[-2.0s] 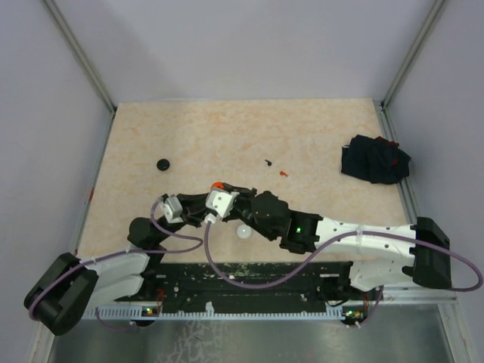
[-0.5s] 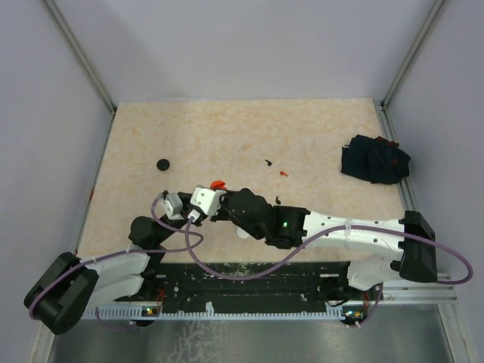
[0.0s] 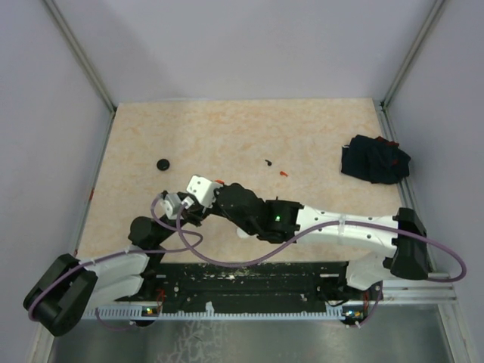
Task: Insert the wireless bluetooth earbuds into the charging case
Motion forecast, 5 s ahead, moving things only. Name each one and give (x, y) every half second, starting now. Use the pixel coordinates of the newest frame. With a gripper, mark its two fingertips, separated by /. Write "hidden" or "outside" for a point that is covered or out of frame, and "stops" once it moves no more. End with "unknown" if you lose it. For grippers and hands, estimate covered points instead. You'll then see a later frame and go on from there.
orange charging case: (219, 186) hidden hidden (215, 192) (211, 191) (196, 192) (187, 193) (186, 191) (186, 191) (191, 192) (196, 193)
orange earbud: hidden hidden hidden (237, 215) (219, 217) hidden hidden hidden hidden hidden hidden
robot's left gripper: (219, 192)/(221, 195) (218, 193)/(220, 196) (219, 194)/(221, 197) (219, 194)/(221, 197) (212, 195)/(214, 197) (193, 199)/(196, 200) (188, 197)/(191, 197) (187, 195)/(190, 195) (188, 195)/(191, 196) (189, 195)/(192, 196) (192, 195)/(195, 196)
robot's right gripper: (214, 191)/(215, 189) (214, 189)/(217, 185) (218, 186)/(224, 180) (221, 184)/(228, 178) (242, 189)/(252, 182) (229, 210)/(239, 201) (223, 224)/(230, 218) (217, 220)/(224, 214) (220, 217)/(223, 214) (219, 217)/(223, 213) (223, 217)/(225, 214)

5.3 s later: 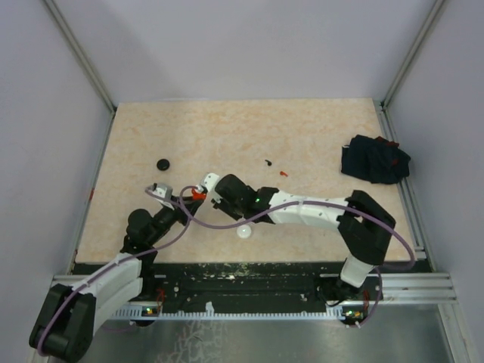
orange charging case: (198, 194) (212, 205) hidden hidden hidden (219, 216) (220, 216) hidden hidden (214, 201) (213, 198)
robot's left gripper: (199, 197)/(201, 199) (212, 208)/(214, 210) (219, 216)/(219, 220) (220, 221)/(220, 224) (221, 221)/(221, 224) (221, 221)/(220, 224) (221, 221)/(220, 224) (220, 222)/(220, 225) (220, 213)/(220, 216) (213, 201)/(214, 204) (213, 202)/(214, 204)
robot's right gripper: (229, 208)/(230, 206) (239, 202)/(240, 198) (231, 210)/(231, 207) (228, 213)/(228, 210) (226, 217)/(226, 214) (227, 217)/(226, 213) (225, 219)/(224, 216) (226, 223)/(222, 211) (228, 227)/(224, 207) (249, 188)/(258, 169) (277, 170)/(288, 162)

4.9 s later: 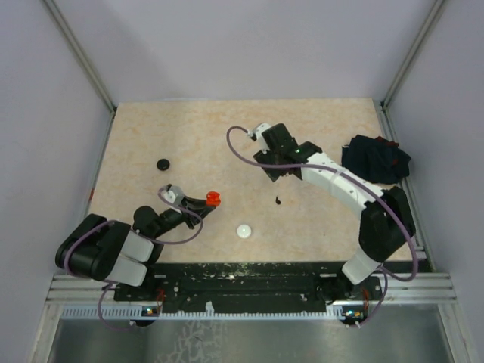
robot's right gripper: (272, 173)/(284, 162) (277, 174)/(285, 169) (280, 174)/(283, 171) (281, 175)/(283, 173) (274, 185)/(277, 182) (264, 192)/(266, 190) (262, 194)/(264, 193) (264, 185)/(271, 180) (264, 188)/(271, 182) (266, 190)/(271, 186) (267, 189)/(270, 187)

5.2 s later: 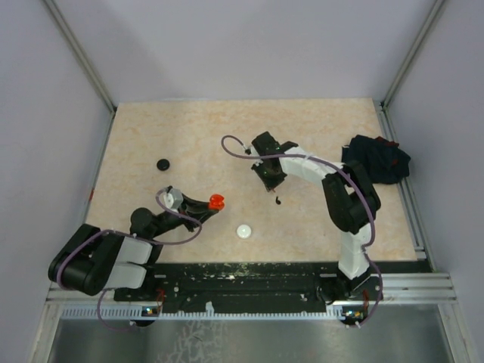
orange charging case: (216, 202) (222, 199) (217, 185) (217, 179) (218, 180) (219, 181) (219, 180) (219, 179) (219, 179) (220, 180) (226, 191)
orange earbud: (271, 190) hidden hidden (231, 173) hidden hidden hidden hidden hidden hidden hidden
robot's left gripper: (216, 205)/(218, 208) (223, 202)/(224, 205) (218, 187)/(220, 191) (218, 182)/(220, 185) (220, 183)/(222, 186) (219, 183)/(222, 187) (221, 184)/(223, 188) (221, 183)/(223, 186) (220, 182)/(223, 185) (221, 183)/(223, 186) (227, 196)/(229, 199)
robot's right gripper: (269, 189)/(271, 188) (256, 167)/(259, 166) (241, 170)/(244, 167) (229, 174)/(232, 171) (218, 180)/(220, 177) (216, 183)/(218, 180) (215, 183)/(217, 180) (216, 182)/(218, 179) (215, 181)/(220, 176) (214, 185)/(226, 174) (231, 191)/(241, 175)

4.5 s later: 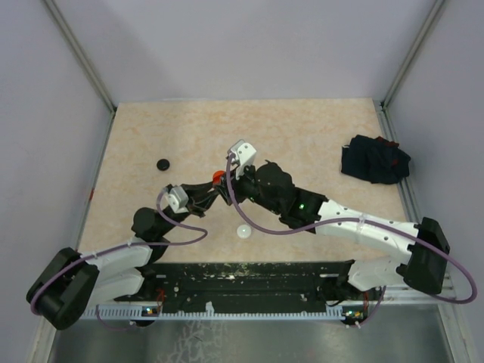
orange charging case: (220, 179) (226, 191) (229, 202) (230, 203) (229, 208) (229, 215) (233, 217) stops
robot's left gripper: (221, 182)/(223, 186) (226, 194)/(228, 198) (232, 206)/(232, 209) (229, 203)/(231, 207) (227, 204)/(229, 206) (227, 219)/(229, 219) (230, 219)/(237, 219) (216, 215)/(229, 213) (174, 187)/(195, 182) (161, 172)/(181, 162) (159, 172)/(173, 160)
robot's right gripper: (214, 184)/(224, 174) (231, 189)/(241, 173) (228, 209)/(234, 193) (230, 211)/(233, 196) (233, 200)/(241, 185) (242, 200)/(253, 188) (244, 197)/(256, 186) (246, 197)/(258, 186) (249, 199)/(264, 189) (259, 191)/(282, 182) (263, 193)/(287, 185)

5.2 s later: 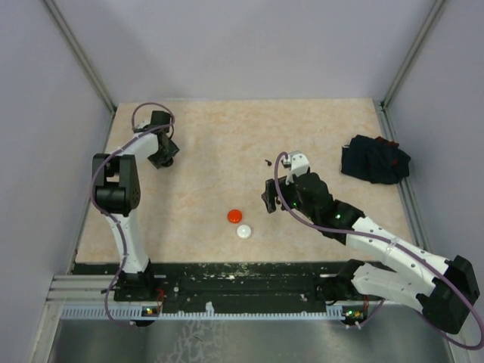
black charging case: (166, 161) (166, 162) (165, 163) (165, 163) (172, 172) hidden hidden (225, 177) (227, 180) stops
robot's left gripper: (160, 166)/(171, 156) (158, 169)/(171, 159) (159, 169)/(173, 162) (162, 167)/(173, 162) (170, 172)/(182, 169) (191, 159)/(204, 163) (207, 167)/(217, 177) (220, 172)/(228, 184) (224, 174)/(231, 187) (224, 175)/(232, 187) (223, 172)/(234, 191)
robot's right gripper: (263, 194)/(287, 185) (262, 195)/(286, 186) (262, 196)/(285, 186) (262, 198)/(285, 188) (261, 191)/(284, 182) (257, 179)/(279, 169) (245, 163)/(265, 155) (231, 167)/(245, 162) (224, 175)/(235, 171) (223, 180)/(231, 177) (226, 180)/(229, 179)

